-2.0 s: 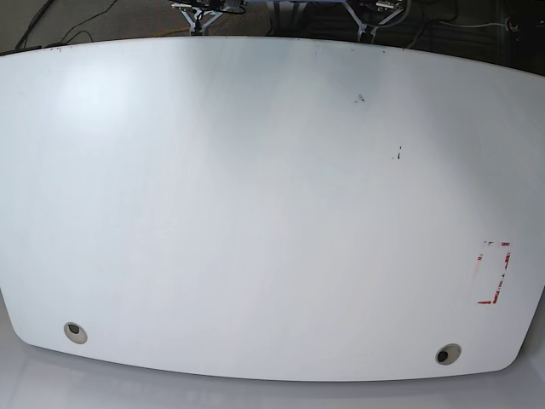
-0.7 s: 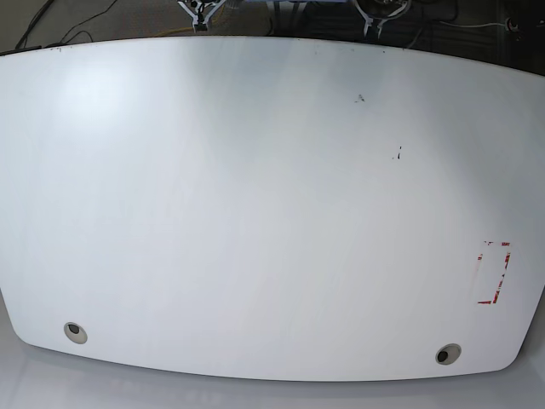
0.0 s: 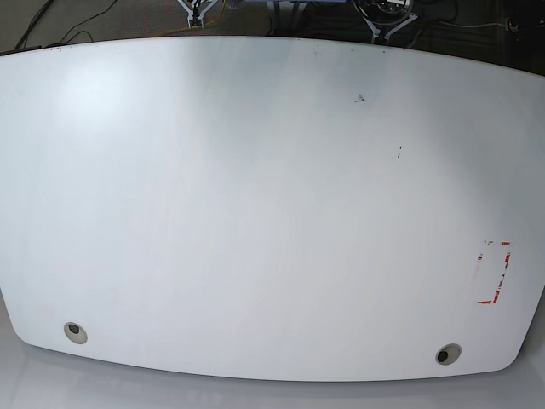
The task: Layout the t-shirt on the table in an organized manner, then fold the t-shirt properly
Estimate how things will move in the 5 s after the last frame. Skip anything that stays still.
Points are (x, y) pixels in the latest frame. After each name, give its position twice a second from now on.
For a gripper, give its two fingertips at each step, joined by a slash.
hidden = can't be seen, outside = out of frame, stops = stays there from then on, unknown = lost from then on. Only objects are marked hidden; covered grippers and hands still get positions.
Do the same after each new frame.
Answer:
robot's left gripper: (379, 25)/(379, 25) (393, 15)/(392, 15) (388, 18)/(387, 18) (384, 20)/(383, 19) (384, 19)/(383, 19) (380, 19)/(379, 18) outside outside (358, 0)/(357, 0) (360, 12)/(358, 12) (358, 9)/(357, 9)
robot's right gripper: outside outside (195, 0)/(195, 0) (196, 1)/(195, 1) outside outside outside outside outside outside (223, 9)/(222, 9)

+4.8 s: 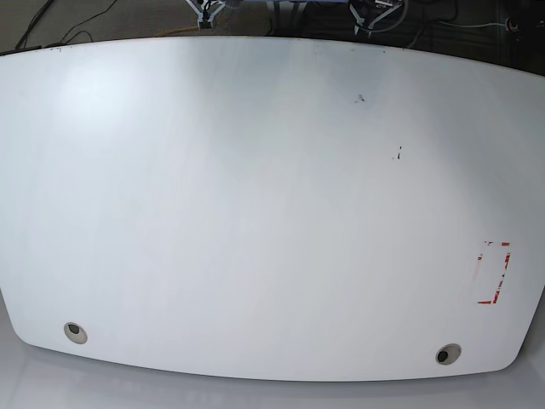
robot's right gripper: outside (223, 24)/(222, 24) stops

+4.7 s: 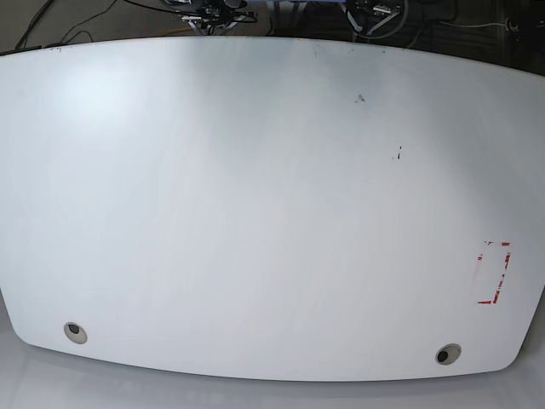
orange t-shirt: hidden hidden hidden hidden hidden hidden (42, 112) (181, 222) (253, 196) stops

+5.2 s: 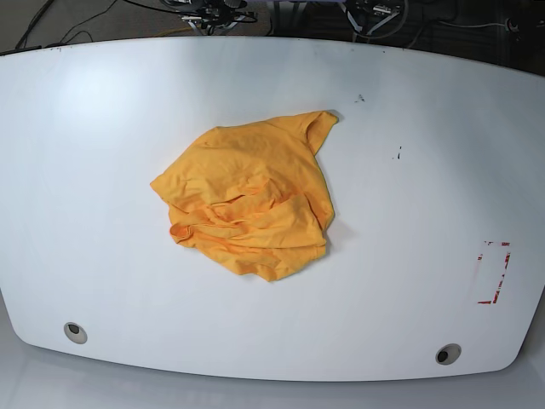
robot's left gripper: (358, 17)/(357, 17) (358, 17)/(357, 17) (358, 17)/(357, 17) (358, 17)/(357, 17) (358, 17)/(357, 17) (358, 17)/(357, 17) (359, 17)/(358, 17) (365, 13)/(364, 13) (366, 10)/(365, 9) outside (361, 0)/(360, 0)
robot's right gripper: (226, 26)/(226, 26) (226, 25)/(226, 25) (234, 21)/(233, 21) outside (232, 2)/(231, 2) (231, 2)/(231, 2) (231, 1)/(230, 1) (226, 1)/(226, 1) outside outside outside

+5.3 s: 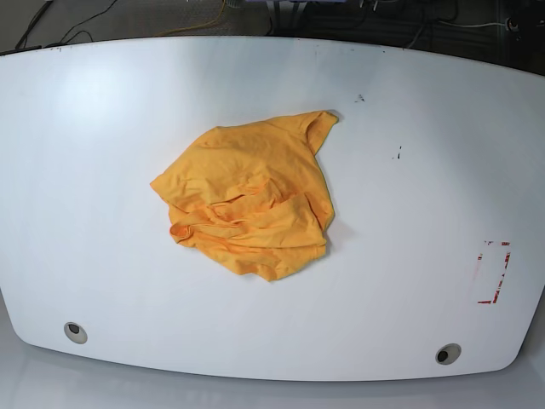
robot's left gripper: outside outside outside outside outside outside (444, 0)/outside (467, 26)/(436, 23) (470, 45)/(437, 43) (471, 73)/(437, 72) (461, 109)/(426, 106)
robot's right gripper: outside outside outside outside outside outside outside (185, 4)/(156, 6) (182, 25)/(153, 28) (167, 62)/(138, 63) (166, 103)/(136, 104)

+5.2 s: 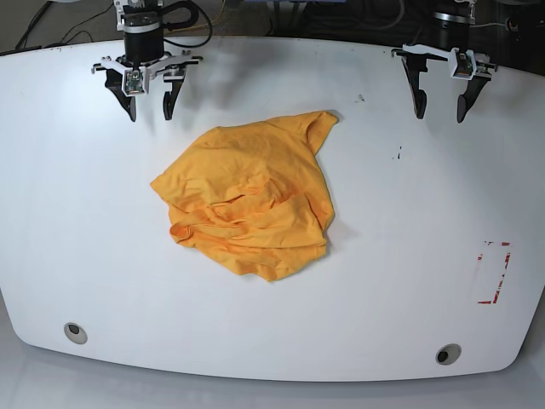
robot's left gripper: (460, 120)/(424, 117) (460, 149)/(425, 147) (438, 157)/(403, 152) (439, 155)/(404, 150) (438, 154)/(404, 149) (438, 154)/(404, 148) (438, 154)/(403, 148) (438, 154)/(403, 148) (438, 162)/(403, 155) (408, 190)/(364, 176) (363, 241)/(318, 222)
robot's right gripper: (164, 121)/(134, 121) (164, 173)/(134, 172) (169, 193)/(139, 194) (144, 207)/(118, 201) (147, 205)/(127, 197) (164, 191)/(145, 184) (165, 190)/(147, 182) (169, 193)/(168, 193) (175, 195)/(174, 194) (175, 196)/(174, 196) (179, 196)/(178, 196)

